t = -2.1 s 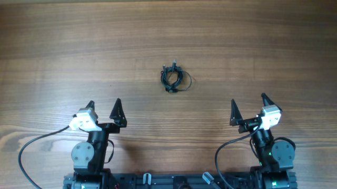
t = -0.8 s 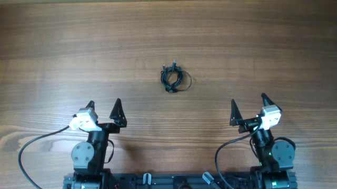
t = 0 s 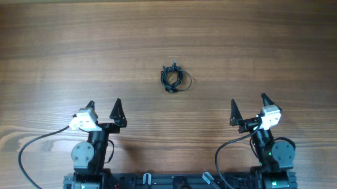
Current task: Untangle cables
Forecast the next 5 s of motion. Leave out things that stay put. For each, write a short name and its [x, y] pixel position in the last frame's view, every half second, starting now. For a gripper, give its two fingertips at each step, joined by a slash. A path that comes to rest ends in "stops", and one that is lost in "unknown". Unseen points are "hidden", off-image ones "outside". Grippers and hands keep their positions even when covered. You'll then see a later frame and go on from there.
black cable bundle: [174, 78] [174, 78] [174, 78] [174, 78] [174, 78] [174, 78] [175, 78] [175, 79] [170, 86] [160, 98] [153, 107]
robot's left gripper: [94, 101]/[118, 99] [94, 101]/[118, 99] [94, 101]/[118, 99] [94, 95]/[119, 97] [100, 72]/[125, 75] [154, 66]/[176, 68] [154, 78]/[173, 77] [155, 79]/[168, 78] [162, 86]/[163, 86] [138, 106]/[147, 101] [151, 101]/[172, 97]

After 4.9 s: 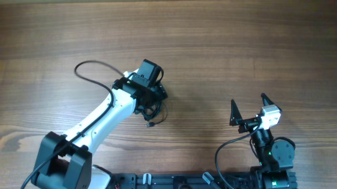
black cable bundle: [153, 107] [153, 107] [153, 107] [154, 108] [166, 96] [174, 93] [177, 96] [178, 96] [180, 96] [183, 96] [187, 96]
robot's left gripper: [144, 104]/[163, 94] [153, 99]/[176, 106] [157, 78]/[161, 101] [161, 93]/[162, 102] [166, 80]/[166, 80] [154, 97]/[173, 83] [158, 88]/[170, 90] [159, 95]/[168, 90] [161, 98]/[165, 95] [167, 103]/[174, 99] [172, 101]/[181, 97]

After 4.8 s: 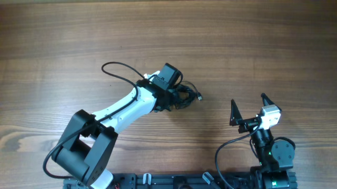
black cable bundle: [184, 96] [191, 96] [197, 94] [198, 92] [198, 92] [198, 93] [195, 96] [184, 88] [173, 87] [167, 91] [176, 96]
robot's left gripper: [167, 102]/[175, 98] [181, 105]/[190, 102] [189, 99]/[203, 99] [168, 90]/[192, 89] [175, 99]/[190, 88] [187, 101]/[195, 88] [190, 102]/[192, 99] [172, 90]/[172, 90] [152, 93]/[152, 93] [154, 88]/[154, 88] [168, 95]/[168, 95]
robot's right gripper: [233, 100]/[261, 94] [233, 100]/[261, 94] [233, 100]/[261, 94] [233, 100]/[261, 94] [233, 100]/[261, 94] [233, 100]/[261, 94] [233, 100]/[261, 94] [233, 100]/[261, 94] [232, 100]/[259, 94] [242, 95]/[235, 103] [222, 103]/[237, 106]

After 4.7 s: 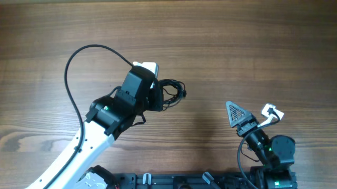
black cable bundle: [171, 93] [181, 98] [190, 101] [186, 103] [187, 102] [186, 97] [176, 80] [186, 88] [179, 95] [165, 101] [175, 110]
robot's left gripper: [159, 91]/[159, 91] [175, 97]/[175, 98] [179, 99]/[179, 99] [174, 101]/[174, 101] [177, 100]/[177, 100] [175, 95]/[175, 95] [164, 79]/[164, 79] [182, 95]/[182, 95] [178, 100]/[178, 100] [152, 101]/[152, 101] [164, 109]/[164, 109]
robot's right gripper: [228, 102]/[233, 106] [210, 106]/[218, 102] [197, 109]/[204, 104] [196, 104]/[205, 97] [197, 101]/[207, 98] [208, 95]/[226, 98] [192, 93]/[204, 98] [192, 76]/[205, 80] [197, 68]/[208, 72] [198, 86]/[210, 98] [188, 101]/[197, 92]

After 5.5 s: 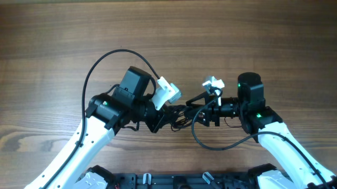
black cable bundle: [181, 116] [187, 104] [189, 93] [180, 101] [172, 96] [164, 84] [156, 79] [152, 84] [160, 85] [163, 87] [169, 90]
robot's left gripper: [176, 118]/[176, 118] [171, 107]/[188, 122] [166, 108]/[186, 98] [177, 99]/[178, 99] [156, 92]/[156, 92] [154, 80]/[154, 80] [147, 79]/[148, 79] [141, 78]/[141, 78] [150, 80]/[150, 80] [153, 83]/[153, 83] [159, 87]/[159, 87]
robot's right gripper: [185, 113]/[187, 104] [187, 96]/[187, 96] [192, 88]/[193, 88] [190, 91]/[191, 92] [187, 104]/[193, 97] [178, 117]/[187, 100] [154, 104]/[165, 94] [156, 108]/[156, 108] [164, 101]/[164, 101] [172, 86]/[172, 86] [179, 79]/[179, 79]

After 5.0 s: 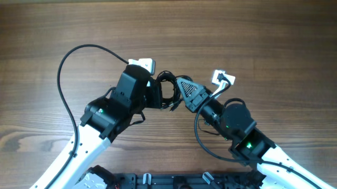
black cable bundle: [169, 90] [170, 89] [170, 88] [170, 88] [171, 87] [172, 86] [172, 87] [170, 88] [165, 89] [162, 89] [163, 87]
robot's left gripper: [159, 87]/[159, 87] [162, 89]/[162, 89] [165, 90]/[166, 90] [162, 91]/[162, 91] [163, 89]/[164, 89] [171, 88]/[171, 88] [171, 86]/[171, 86] [165, 84]/[165, 84] [153, 85]/[153, 85] [150, 90]/[150, 90] [151, 88]/[151, 87]
robot's right gripper: [179, 79]/[179, 79] [180, 70]/[181, 70] [179, 66]/[180, 66] [175, 69]/[176, 69] [168, 84]/[169, 84] [170, 87]/[170, 87] [167, 86]/[179, 83] [166, 100]/[187, 92] [173, 108]/[193, 106] [156, 101]/[171, 99] [153, 97]/[164, 96]

